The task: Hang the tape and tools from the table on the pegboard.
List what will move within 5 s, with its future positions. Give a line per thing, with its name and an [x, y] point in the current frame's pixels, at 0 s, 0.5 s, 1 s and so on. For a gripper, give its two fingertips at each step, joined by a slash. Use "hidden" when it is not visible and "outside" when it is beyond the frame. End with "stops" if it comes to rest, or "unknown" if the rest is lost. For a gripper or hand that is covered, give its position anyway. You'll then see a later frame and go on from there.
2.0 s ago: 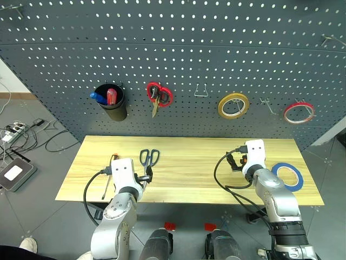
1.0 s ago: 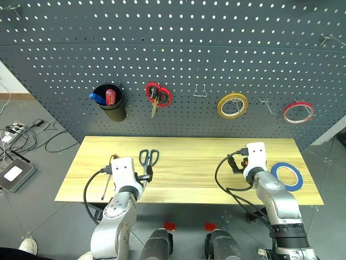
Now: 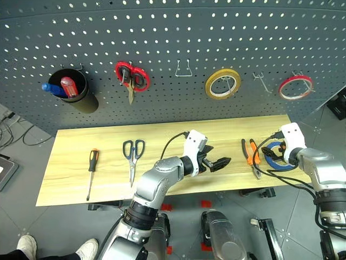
blue tape roll: [281, 155] [283, 151] [285, 149] [283, 144] [274, 134] [272, 96] [262, 101] [257, 99] [255, 96] [255, 90] [258, 86]
black and orange screwdriver: [92, 171] [89, 166] [89, 164] [91, 165] [94, 170] [98, 173] [98, 174] [96, 175] [94, 175] [91, 173] [89, 170]
left gripper: [214, 147]/[231, 158] [224, 150]/[241, 162] [227, 150]/[244, 162] [224, 145]/[242, 156] [213, 133]/[234, 141] [208, 125]/[230, 132] [212, 119]/[234, 126] [210, 132]/[229, 144] [207, 149]/[222, 167] [206, 153]/[221, 172] [204, 152]/[219, 170]
right gripper: [262, 148]/[283, 144] [262, 148]/[283, 144] [267, 149]/[281, 145] [267, 147]/[273, 144] [257, 143]/[262, 140] [250, 113]/[257, 107] [244, 115]/[250, 109] [239, 127]/[253, 119] [235, 139]/[256, 133] [241, 138]/[251, 136] [242, 134]/[252, 134]

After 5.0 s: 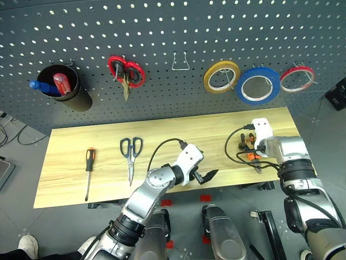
blue tape roll: [258, 86] [263, 83] [265, 84] [266, 92] [267, 100] [265, 103] [265, 103] [264, 103] [265, 103] [264, 103] [265, 97]
orange and black pliers: [252, 153] [252, 151] [247, 143] [229, 104] [211, 64] [202, 53] [199, 62] [197, 71] [197, 72] [195, 71] [194, 64]
blue-handled scissors: [131, 156] [130, 155] [131, 155] [136, 158] [140, 160] [142, 161] [142, 161] [142, 161] [142, 161] hidden hidden
black and orange screwdriver: [89, 170] [88, 170] [89, 170] [94, 171] [99, 171] [101, 172] [101, 172] [101, 172] [101, 172] [101, 172] [98, 170]
left gripper: [204, 152]/[219, 170] [204, 151]/[220, 169] [195, 143]/[213, 159] [170, 127]/[194, 136] [146, 110]/[174, 113] [136, 99]/[167, 99] [138, 99]/[168, 99] [139, 98]/[169, 99] [141, 101]/[171, 102] [147, 114]/[177, 115] [133, 144]/[162, 144]
right gripper: [242, 134]/[252, 134] [242, 134]/[253, 134] [235, 133]/[248, 129] [216, 95]/[234, 88] [198, 56]/[219, 47] [189, 43]/[213, 33] [186, 48]/[212, 38] [183, 53]/[211, 44] [190, 66]/[215, 50] [194, 97]/[214, 80] [193, 133]/[206, 110]

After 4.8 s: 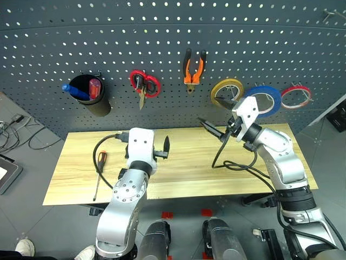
blue tape roll: [262, 101] [269, 92] [277, 81] [278, 78] [279, 77] [280, 77] [279, 79] [273, 85] [267, 94] [267, 99] [269, 96]
orange and black pliers: [194, 70] [195, 56] [196, 41] [194, 38] [194, 36] [194, 35] [195, 37] [195, 47] [196, 59] [199, 65] [199, 62]
blue-handled scissors: hidden [137, 155] [135, 148] [134, 148] [142, 148] [153, 150] [159, 142] [158, 124] [154, 113] [147, 123] [144, 145]
black and orange screwdriver: [99, 172] [96, 166] [92, 160] [91, 160] [90, 160] [90, 159] [91, 160] [93, 163] [98, 166] stops
left gripper: [138, 135]/[168, 135] [125, 157]/[153, 157] [122, 167]/[151, 165] [127, 162]/[147, 161] [135, 163]/[148, 163] [143, 165]/[150, 166] [146, 160]/[150, 161] [141, 147]/[147, 149] [135, 138]/[143, 141] [133, 143]/[140, 145] [135, 162]/[140, 163]
right gripper: [197, 118]/[214, 98] [187, 156]/[195, 128] [185, 172]/[188, 142] [186, 172]/[189, 143] [187, 170]/[191, 142] [189, 168]/[194, 139] [193, 164]/[198, 135] [196, 158]/[202, 128] [195, 152]/[202, 123] [194, 152]/[201, 123] [193, 156]/[199, 126]

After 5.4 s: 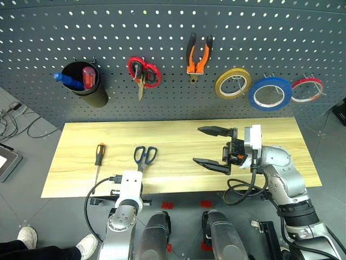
blue tape roll: [270, 94] [273, 90] [277, 87] [276, 87] [275, 86] [274, 86] [273, 88] [272, 91] [271, 95] [268, 101] [267, 103]
orange and black pliers: [198, 58] [199, 53] [199, 49] [199, 48] [198, 49] [197, 49] [198, 51] [198, 54] [199, 60] [199, 68] [199, 71]
blue-handled scissors: [143, 163] [142, 161] [141, 158] [140, 158] [139, 159] [138, 160] [144, 159] [147, 154] [147, 146] [144, 120] [144, 106]
left gripper: [136, 176]/[140, 177] [131, 173]/[142, 175] [125, 170]/[145, 172] [126, 166]/[144, 168] [131, 168]/[142, 169] [135, 169]/[139, 169] [139, 168]/[143, 169] [140, 163]/[144, 165] [137, 157]/[142, 159] [134, 133]/[140, 135] [135, 121]/[140, 122]
right gripper: [192, 159]/[197, 128] [192, 160]/[196, 131] [192, 161]/[197, 132] [192, 161]/[197, 132] [192, 159]/[197, 132] [192, 158]/[198, 131] [194, 156]/[200, 129] [196, 154]/[202, 127] [198, 149]/[205, 122] [194, 140]/[203, 113] [193, 137]/[203, 111]

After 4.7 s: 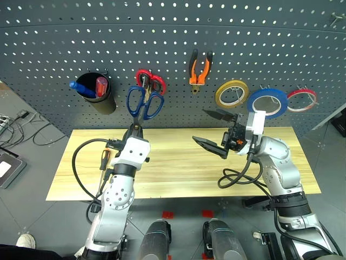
blue tape roll: [267, 103] [266, 103] [266, 103] [265, 103] [264, 103] [264, 101] [270, 93] [271, 84] [272, 81] [271, 79] [274, 81]
orange and black pliers: [200, 71] [199, 71] [198, 71] [198, 71] [197, 71] [196, 69] [197, 57] [193, 47] [192, 43] [190, 40] [195, 41]
blue-handled scissors: [143, 109] [144, 104] [146, 106] [148, 100] [149, 95] [145, 94] [143, 83] [136, 76] [135, 73] [131, 72] [133, 71]
black and orange screwdriver: [103, 170] [103, 170] [102, 170] [102, 171] [102, 171] [101, 171] [98, 165] [92, 163] [90, 162] [86, 161] [93, 159]
left gripper: [134, 123]/[139, 125] [136, 119]/[141, 120] [137, 119]/[142, 120] [130, 117]/[148, 124] [123, 134]/[147, 141] [110, 180]/[137, 186] [73, 174]/[101, 178] [81, 148]/[101, 153] [82, 148]/[100, 152] [85, 148]/[95, 150] [93, 147]/[102, 148]
right gripper: [192, 136]/[202, 109] [193, 138]/[204, 112] [194, 138]/[205, 112] [194, 139]/[205, 113] [194, 141]/[204, 115] [185, 148]/[196, 123] [185, 152]/[194, 125] [185, 151]/[193, 124] [186, 154]/[193, 127] stops

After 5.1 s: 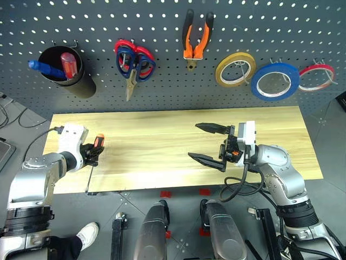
blue tape roll: [275, 81] [272, 91] [269, 98] [265, 99] [263, 99] [263, 99] [263, 99] [267, 100] [266, 102] [262, 105] [259, 109]
orange and black pliers: [196, 41] [199, 52] [201, 62] [198, 65] [196, 65] [196, 65] [196, 65] [199, 65] [199, 68] [197, 73] [196, 79]
blue-handled scissors: [134, 70] [144, 78] [147, 85] [146, 88] [144, 88] [144, 88] [146, 88] [149, 88] [148, 89] [150, 95] [152, 100]
black and orange screwdriver: [95, 158] [92, 95] [80, 42] [73, 25] [79, 52] [91, 73] [94, 79] [98, 78] [101, 80] [104, 85] [107, 90]
left gripper: [95, 146]/[104, 148] [90, 83]/[102, 88] [73, 29]/[87, 32] [62, 12]/[77, 14] [61, 30]/[81, 35] [54, 32]/[85, 38] [54, 31]/[88, 39] [76, 28]/[110, 34] [98, 70]/[129, 75] [90, 120]/[119, 118] [86, 164]/[114, 162]
right gripper: [188, 153]/[195, 125] [189, 136]/[199, 109] [187, 121]/[200, 96] [187, 121]/[200, 95] [188, 124]/[202, 98] [188, 124]/[201, 99] [188, 124]/[202, 99] [191, 128]/[203, 104] [198, 134]/[212, 110] [210, 136]/[227, 121] [222, 140]/[243, 134]

